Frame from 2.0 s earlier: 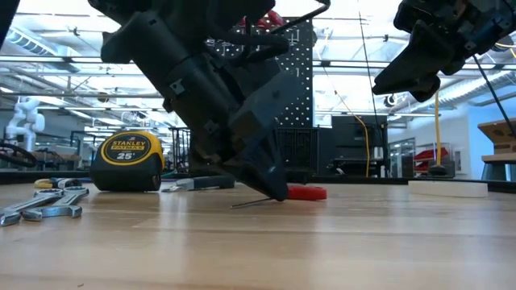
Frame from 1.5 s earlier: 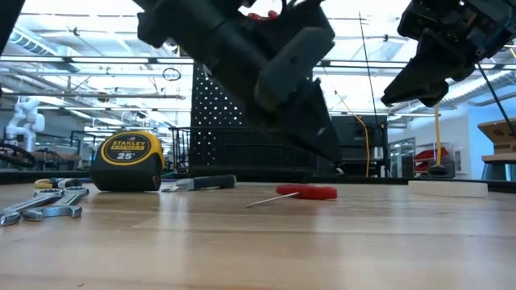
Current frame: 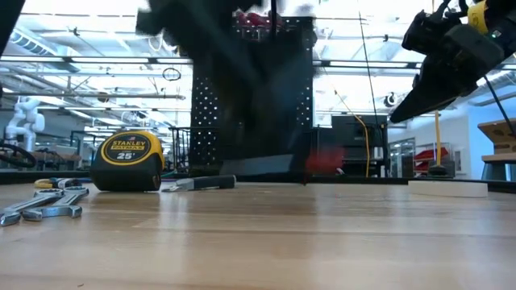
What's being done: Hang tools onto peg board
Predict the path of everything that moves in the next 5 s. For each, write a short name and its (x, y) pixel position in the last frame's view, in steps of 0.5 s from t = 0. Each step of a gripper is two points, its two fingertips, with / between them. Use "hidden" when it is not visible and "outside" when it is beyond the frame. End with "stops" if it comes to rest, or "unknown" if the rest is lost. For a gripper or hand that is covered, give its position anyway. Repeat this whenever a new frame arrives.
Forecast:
robot's left gripper: (306, 151)/(306, 151) outside outside outside outside outside outside outside outside outside outside
robot's right gripper: (393, 119)/(392, 121) (394, 119)/(393, 122) (389, 117)/(389, 119) outside outside outside outside outside (368, 15)/(368, 15) (374, 35)/(374, 35) (378, 42)/(378, 42)

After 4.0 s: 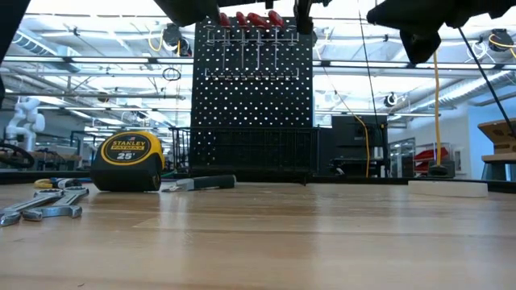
robot's left gripper: outside outside outside (372, 2)/(372, 2) outside outside outside outside (296, 2)/(296, 2) (296, 7)/(297, 7) (295, 8)/(300, 6)
robot's right gripper: (368, 15)/(368, 15) (374, 35)/(374, 35) (378, 42)/(378, 42) (388, 22)/(380, 37) (422, 73)/(414, 85) (421, 75)/(413, 87) (419, 76)/(411, 87) (413, 77)/(407, 87) stops

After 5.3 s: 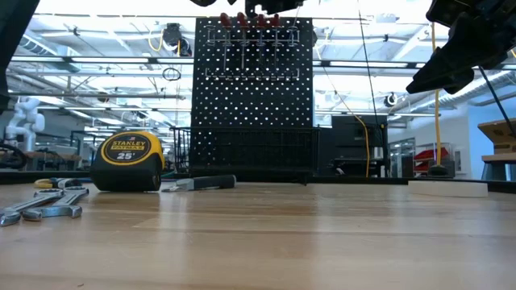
red T-handle hex key: (298, 10) (297, 10) (296, 18) (295, 26) (294, 34) stops
robot's left gripper: (297, 0)/outside (294, 2)/(300, 0) (292, 12)/(297, 10) (294, 19)/(300, 18) (296, 14)/(301, 14) (235, 1)/outside outside outside (156, 23)/(151, 14) (106, 84)/(103, 70) (85, 149)/(80, 139)
robot's right gripper: (415, 80)/(409, 90) (415, 80)/(409, 90) (415, 80)/(409, 90) (415, 80)/(409, 90) (415, 80)/(409, 90) (414, 79)/(408, 89) (390, 66)/(390, 76) (358, 69)/(358, 78) (311, 94)/(315, 104) (296, 134)/(299, 145) (275, 118)/(278, 130)

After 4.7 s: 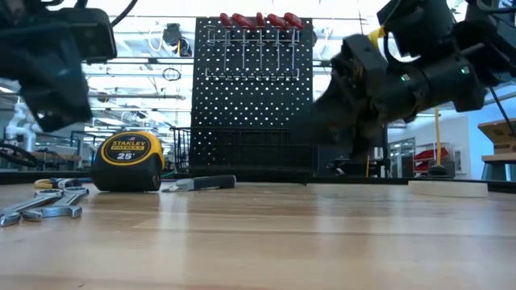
large silver combination wrench: (60, 205) (60, 205) (60, 205) (61, 206) (62, 211) (81, 213) (109, 212) stops
yellow and black tape measure: (127, 162) (127, 162) (127, 162) (128, 162) (132, 161) (136, 164) (116, 167) (106, 167) stops
robot's left gripper: (88, 119)/(84, 107) (81, 167)/(75, 159) (63, 181)/(56, 173) (72, 186)/(69, 177) (73, 194)/(71, 186) (119, 194)/(117, 185) (174, 151)/(170, 140) (220, 82)/(214, 67) (248, 27)/(243, 8) (248, 14)/outside outside
robot's right gripper: (286, 126)/(290, 138) (276, 127)/(279, 138) (277, 129)/(280, 140) (277, 129)/(280, 140) (277, 129)/(280, 140) (277, 129)/(280, 140) (278, 129)/(280, 140) (279, 132)/(282, 143) (278, 130)/(281, 142) (269, 69)/(269, 90) (253, 4)/(252, 34)

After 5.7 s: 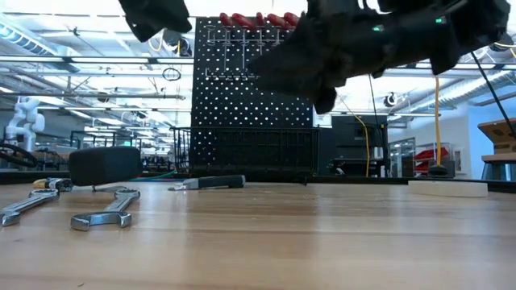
large silver combination wrench: (109, 212) (109, 212) (137, 212) (208, 212) (279, 213) (297, 218) (298, 219) (298, 219) (275, 203) (262, 192) (249, 191)
robot's left gripper: (190, 27)/(188, 17) (199, 33)/(199, 29) (158, 7)/(157, 0) (156, 4)/outside (154, 3)/outside (154, 5)/outside (150, 28)/(145, 21) (153, 17)/(149, 9) (152, 19)/(148, 10) (138, 25)/(130, 15) (170, 107)/(157, 110)
robot's right gripper: (247, 68)/(252, 82) (231, 93)/(237, 109) (129, 165)/(155, 166) (226, 240)/(233, 233) (284, 195)/(284, 195) (228, 147)/(228, 147) (203, 160)/(203, 160) (195, 156)/(195, 156) (199, 217)/(199, 217) (251, 231)/(251, 231) (235, 229)/(235, 229)

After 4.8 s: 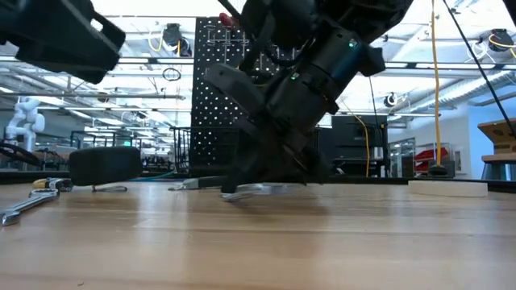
large silver combination wrench: (255, 191) (239, 190) (240, 190) (244, 190) (242, 190) (235, 190) (224, 190) (222, 189) (226, 188) (227, 186) (219, 189)
robot's left gripper: (120, 56)/(100, 44) (201, 160)/(192, 175) (222, 161)/(200, 199) (220, 198)/(186, 230) (220, 192)/(188, 225) (215, 191)/(185, 224) (225, 173)/(193, 213) (237, 159)/(208, 199) (237, 162)/(211, 197) (219, 172)/(217, 175) (196, 148)/(195, 148)
robot's right gripper: (247, 232)/(247, 232) (231, 227)/(231, 227) (230, 227)/(230, 227) (233, 230)/(233, 230) (227, 228)/(227, 228) (223, 225)/(223, 225) (223, 222)/(223, 222) (222, 220)/(222, 220) (222, 219)/(222, 219) (222, 219)/(222, 219) (213, 212)/(213, 212)

